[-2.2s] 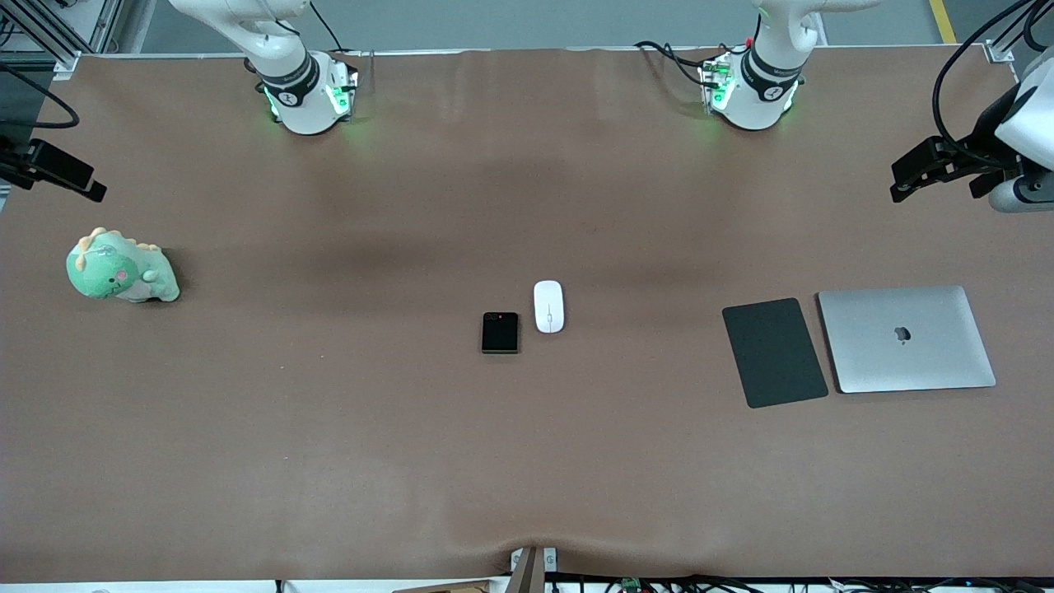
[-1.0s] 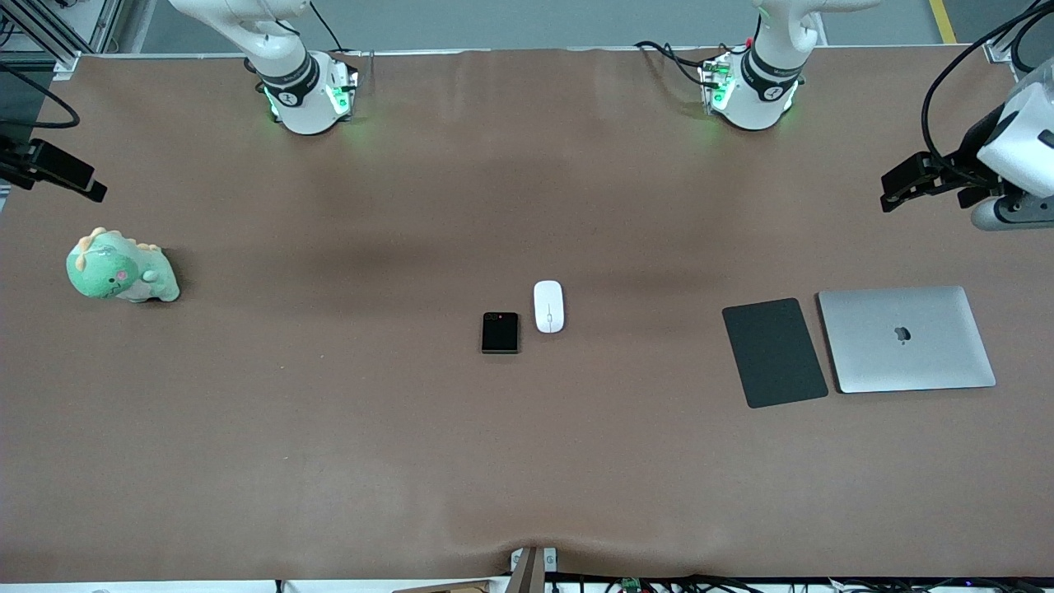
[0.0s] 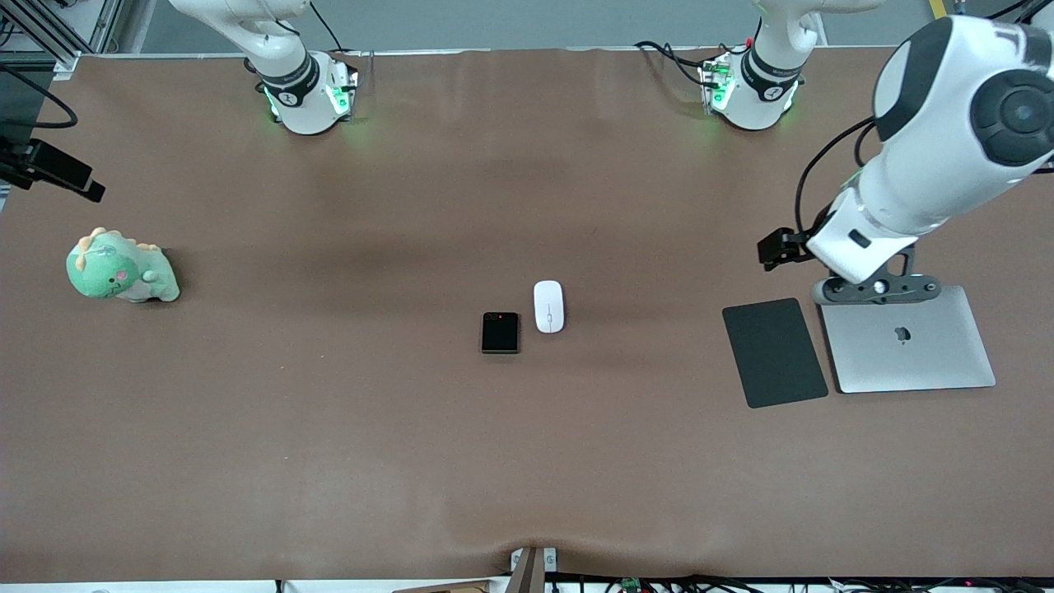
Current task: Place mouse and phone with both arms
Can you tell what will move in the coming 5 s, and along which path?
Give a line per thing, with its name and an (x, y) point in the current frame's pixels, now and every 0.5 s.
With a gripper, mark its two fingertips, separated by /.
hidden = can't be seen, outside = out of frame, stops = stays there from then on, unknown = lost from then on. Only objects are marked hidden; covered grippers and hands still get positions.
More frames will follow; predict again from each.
robot's left gripper: (768, 265)/(830, 263) (688, 280)/(745, 278) (641, 287)/(693, 284) (587, 293)/(635, 292) (558, 304)/(602, 301) (537, 306)/(580, 303) (531, 313)/(571, 309) (526, 312)/(565, 308) (529, 312)/(562, 309) (532, 313)/(558, 310) (541, 327)/(568, 324)
robot's right gripper: (35, 184)/(100, 195) (36, 184)/(102, 195) (37, 184)/(102, 195) (37, 184)/(102, 195) (37, 184)/(103, 195) (37, 184)/(103, 195) (36, 187)/(101, 198) (110, 241)/(169, 245) (203, 280)/(261, 277) (230, 291)/(286, 294) (266, 295)/(321, 301)

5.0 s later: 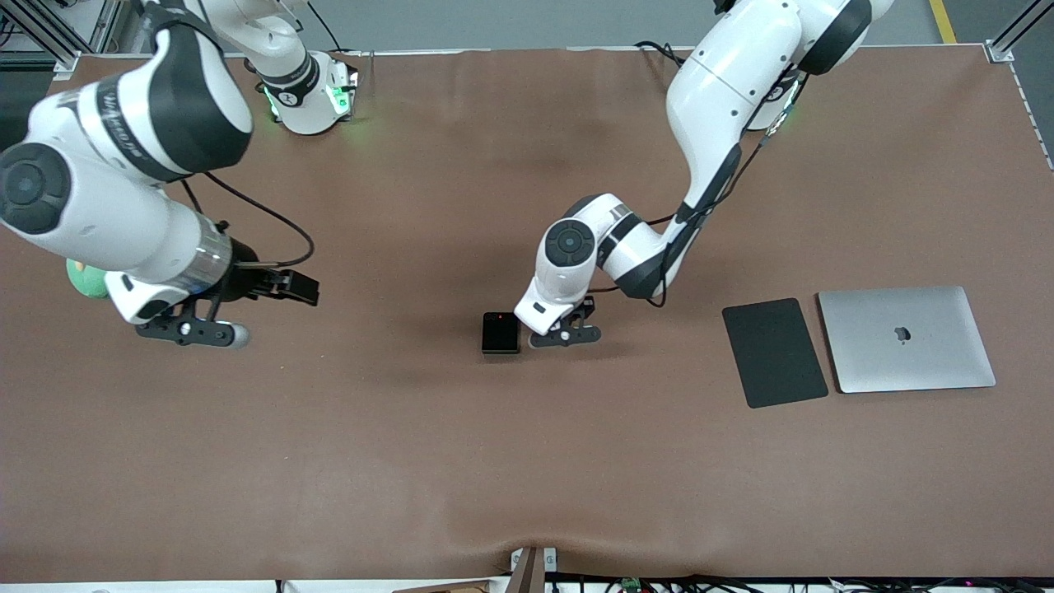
robot's left gripper: (539, 324)/(566, 322) (608, 349)/(638, 346) (701, 363)/(733, 360) (774, 370)/(804, 366) (770, 369)/(797, 364) (764, 369)/(790, 364) (760, 368)/(786, 364) (755, 369)/(795, 361) (782, 378)/(828, 369) (823, 388)/(874, 376) (849, 364)/(906, 352)
robot's right gripper: (260, 294)/(315, 299) (339, 316)/(391, 325) (381, 323)/(431, 329) (439, 317)/(488, 315) (453, 329)/(499, 321) (460, 333)/(505, 325) (474, 334)/(518, 329) (476, 344)/(519, 340) (475, 346)/(518, 343) (477, 347)/(519, 346) (481, 353)/(516, 353)

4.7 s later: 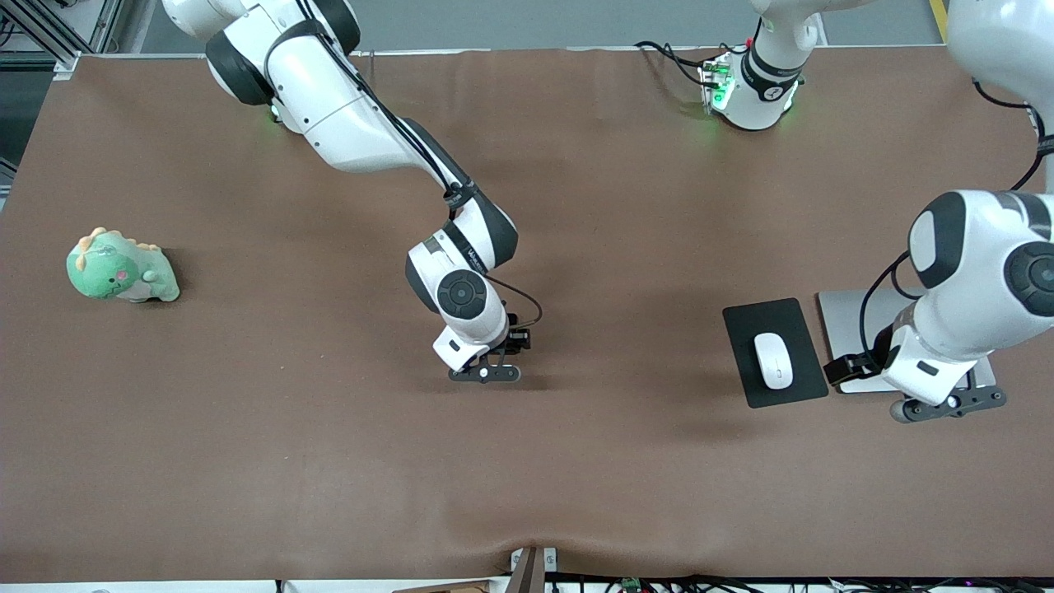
small black phone: (501, 333) (485, 351) (374, 360) (254, 337) (216, 327) (202, 317) stops
robot's left gripper: (834, 381)/(888, 371) (860, 341)/(919, 328) (886, 292)/(952, 277) (901, 242)/(973, 233) (917, 203)/(989, 198) (916, 195)/(988, 190) (908, 194)/(979, 191) stops
robot's right gripper: (482, 349)/(516, 348) (460, 367)/(496, 369) (350, 376)/(388, 381) (232, 354)/(270, 354) (173, 348)/(208, 347) (181, 331)/(213, 331) (178, 322)/(209, 323) (174, 322)/(211, 321) (196, 350)/(238, 346) (209, 327)/(255, 326) (150, 273)/(205, 271)

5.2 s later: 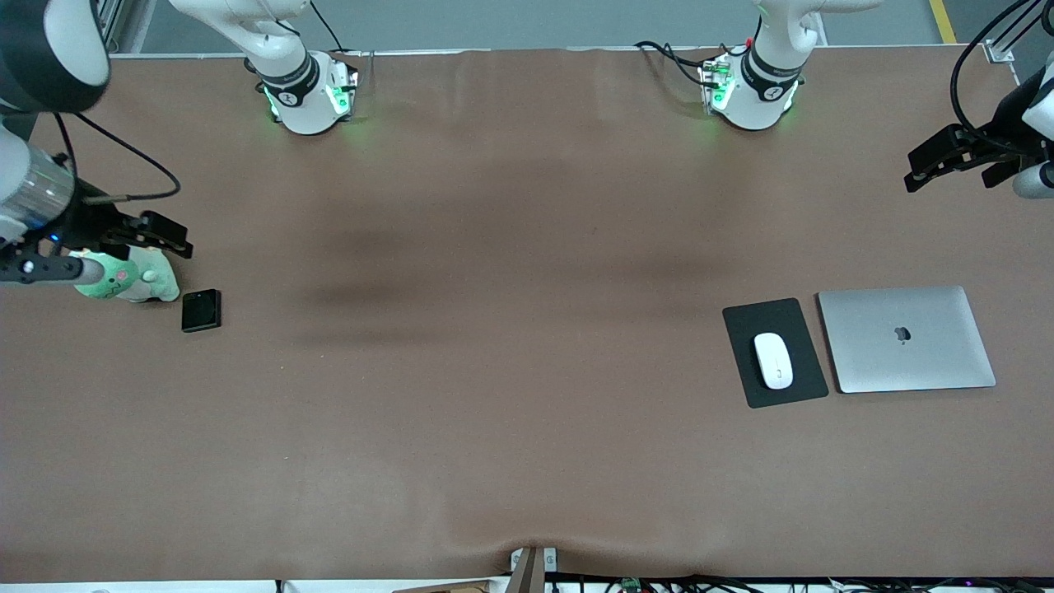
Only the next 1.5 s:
robot's right gripper: (130, 254)/(188, 252) (86, 216)/(147, 220) (57, 195)/(121, 200) (54, 196)/(120, 200)

